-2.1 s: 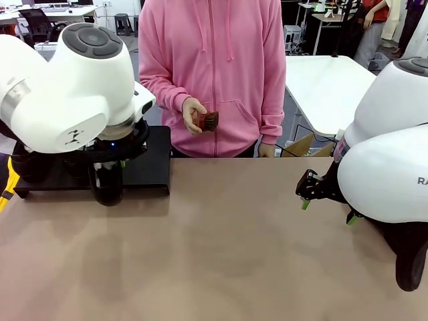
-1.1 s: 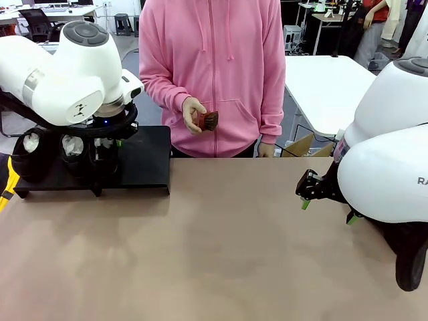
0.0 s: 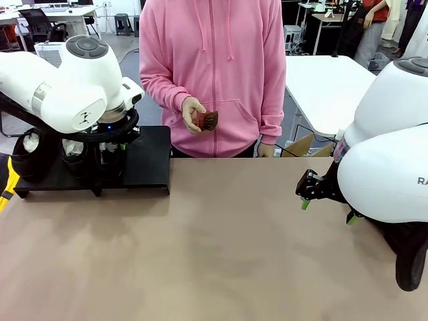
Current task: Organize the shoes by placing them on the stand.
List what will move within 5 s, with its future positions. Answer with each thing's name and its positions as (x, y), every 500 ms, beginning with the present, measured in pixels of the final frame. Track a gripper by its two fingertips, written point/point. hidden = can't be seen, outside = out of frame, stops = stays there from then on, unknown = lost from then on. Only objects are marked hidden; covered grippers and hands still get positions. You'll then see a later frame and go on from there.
robot's left gripper: (123, 147)/(121, 147) (124, 148)/(121, 147) (134, 146)/(115, 145) (135, 142)/(113, 142) (136, 144)/(114, 144) (156, 126)/(133, 123) (201, 163)/(177, 160) (183, 183)/(159, 183) (177, 180)/(152, 181) stops
robot's right gripper: (346, 222)/(306, 206) (346, 222)/(306, 206) (346, 222)/(306, 206) (346, 222)/(306, 206) (346, 222)/(306, 206) (346, 222)/(306, 206) (346, 222)/(306, 206) (346, 222)/(306, 206) (352, 219)/(311, 206) (398, 202)/(361, 202) (410, 206)/(382, 213)

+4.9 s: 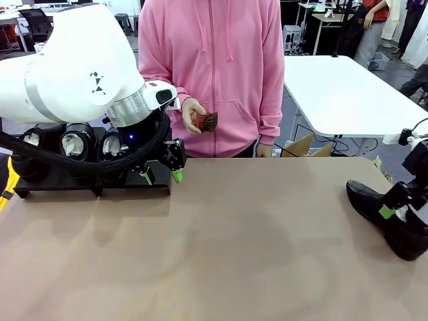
black leather shoe: (391, 220) (391, 220) (391, 220) (391, 220) (391, 220) (391, 220) (389, 216) (358, 198) (294, 215) (259, 242) (257, 251)
robot's right gripper: (412, 209)/(382, 214) (401, 207)/(374, 219) (406, 215)/(377, 227) (402, 221)/(373, 232) (394, 224)/(373, 231) (387, 225)/(380, 227) (383, 223)/(381, 223) (362, 197)/(360, 196) (279, 222)/(277, 221) (245, 247)/(243, 247) (244, 257)/(241, 257)

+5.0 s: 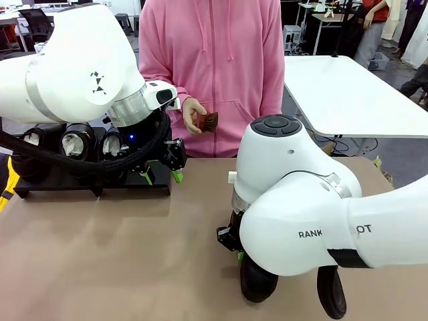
black leather shoe: (257, 251) (252, 254) stops
robot's left gripper: (180, 180)/(155, 181) (180, 180)/(155, 181) (179, 180)/(155, 181) (179, 180)/(155, 181) (179, 180)/(155, 181) (179, 180)/(155, 181) (196, 191)/(170, 192) (231, 229)/(202, 230) (243, 246)/(213, 247) (249, 253)/(221, 255) (249, 266)/(221, 267)
robot's right gripper: (244, 257)/(241, 257) (252, 253)/(232, 252) (257, 243)/(218, 235) (256, 244)/(218, 235) (256, 243)/(218, 235) (299, 189)/(259, 179) (385, 194)/(345, 180) (407, 206)/(365, 190) stops

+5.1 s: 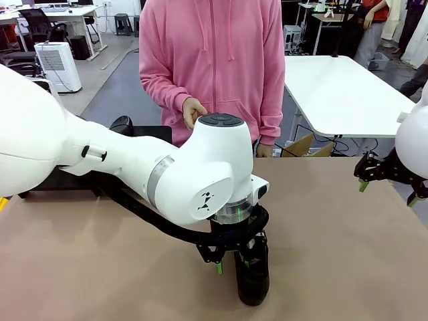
black leather shoe: (249, 255) (249, 254) (252, 249) (214, 191) (152, 139) (147, 136) (148, 136) (148, 140) (148, 144) (146, 146) (145, 151)
robot's left gripper: (247, 269)/(223, 270) (238, 270)/(234, 270) (240, 266)/(239, 266) (206, 211)/(204, 211) (139, 160)/(138, 160) (135, 154)/(134, 154) (135, 149)/(134, 149) (136, 154)/(135, 154) (137, 158)/(136, 158) (136, 161)/(134, 161) (142, 154)/(128, 156)

